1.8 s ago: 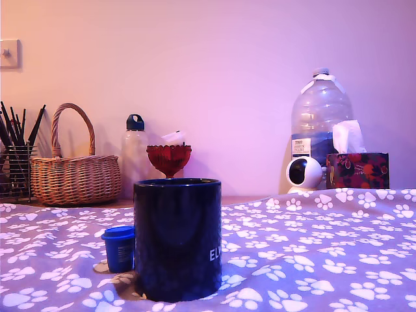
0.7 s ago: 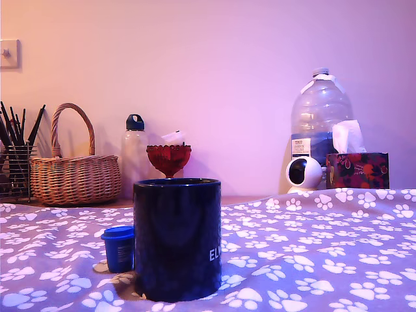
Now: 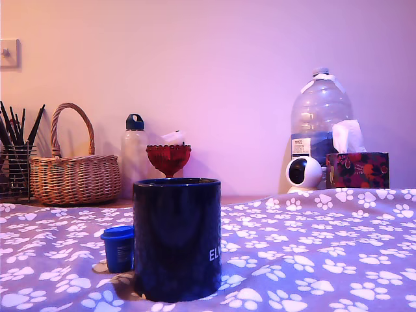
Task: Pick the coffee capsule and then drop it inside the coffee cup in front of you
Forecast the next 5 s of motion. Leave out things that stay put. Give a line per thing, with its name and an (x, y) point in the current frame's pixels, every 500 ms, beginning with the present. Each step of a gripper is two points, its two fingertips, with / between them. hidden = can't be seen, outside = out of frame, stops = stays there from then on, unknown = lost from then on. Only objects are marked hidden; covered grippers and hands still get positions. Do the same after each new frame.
gripper: outside outside (24, 60)/(24, 60) (19, 65)/(34, 50) (36, 131)/(59, 116) (43, 191)/(66, 186) (45, 195)/(66, 195) (49, 207)/(71, 210) (69, 234)/(91, 238) (91, 256)/(114, 260) (117, 255)/(136, 258)

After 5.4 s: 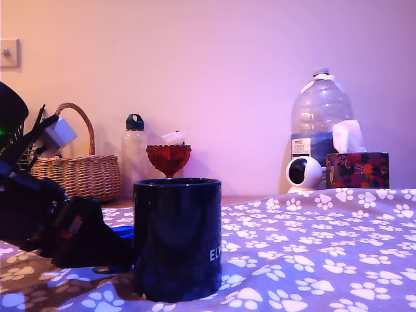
blue coffee capsule: (119, 249) (123, 247) (116, 211) (117, 176) (131, 156) (146, 135) (161, 135) (175, 154) (178, 157) (179, 156) hidden
gripper: (122, 257)/(140, 260) (129, 255)/(137, 256) (127, 217)/(135, 216) (110, 173)/(118, 169) (109, 142)/(116, 137) (138, 112)/(146, 105) (162, 147)/(173, 144) (173, 174)/(185, 172) (177, 172)/(188, 170) (178, 169)/(194, 167) (171, 170)/(202, 165)

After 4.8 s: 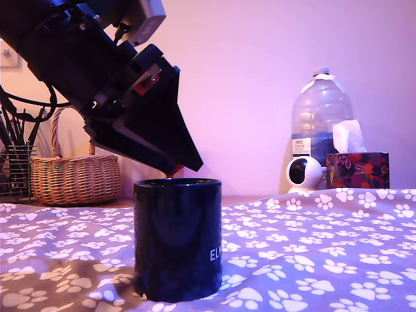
gripper: (173, 170)/(200, 166) (169, 174)/(194, 170) (166, 134)/(172, 132) (128, 96)/(128, 96) (98, 111)/(98, 111) (93, 109)/(93, 109) (88, 117)/(102, 114) (99, 140)/(131, 136) (109, 157)/(140, 155) (106, 177)/(137, 177) (123, 184)/(151, 183)

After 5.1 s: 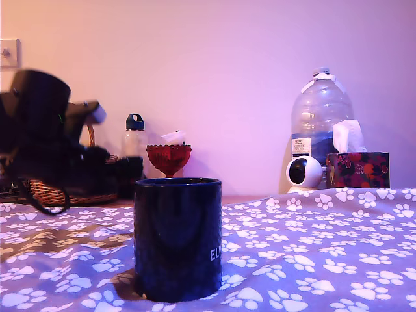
black coffee capsule: hidden hidden hidden hidden hidden hidden hidden hidden (144, 166) (137, 145) (116, 116)
gripper: (126, 189)/(154, 189) (138, 201)/(165, 201) (147, 217)/(173, 217) (148, 218)/(173, 218) (155, 218)/(169, 218) (158, 215)/(167, 216) (156, 219)/(165, 219) (150, 220)/(159, 220) (144, 187)/(153, 186) (134, 159)/(142, 155) (108, 141)/(116, 137)

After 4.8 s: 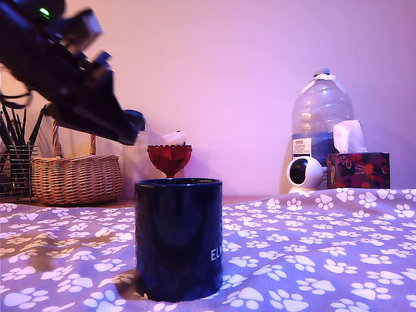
black coffee capsule: (131, 127) (101, 104) (107, 87) (126, 85) (144, 130) (163, 146) (176, 160) (184, 176) (185, 175) hidden hidden
gripper: (125, 140)/(133, 137) (93, 122)/(101, 117) (100, 105)/(108, 98) (119, 101)/(127, 94) (131, 171)/(140, 169) (154, 144)/(164, 141) (158, 190)/(168, 189) (166, 192)/(176, 192) (170, 189)/(181, 189) (163, 188)/(192, 187) (164, 176)/(196, 173)

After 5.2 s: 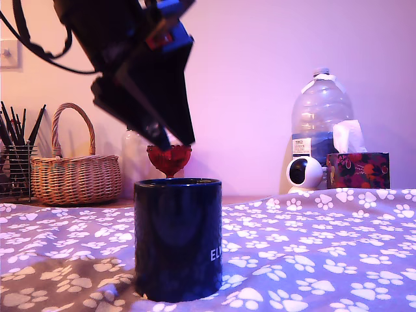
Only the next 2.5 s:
gripper: (168, 149)/(191, 144) (169, 84)/(172, 83) (108, 119)/(108, 119) (49, 146)/(49, 146) (3, 137)/(3, 137) outside

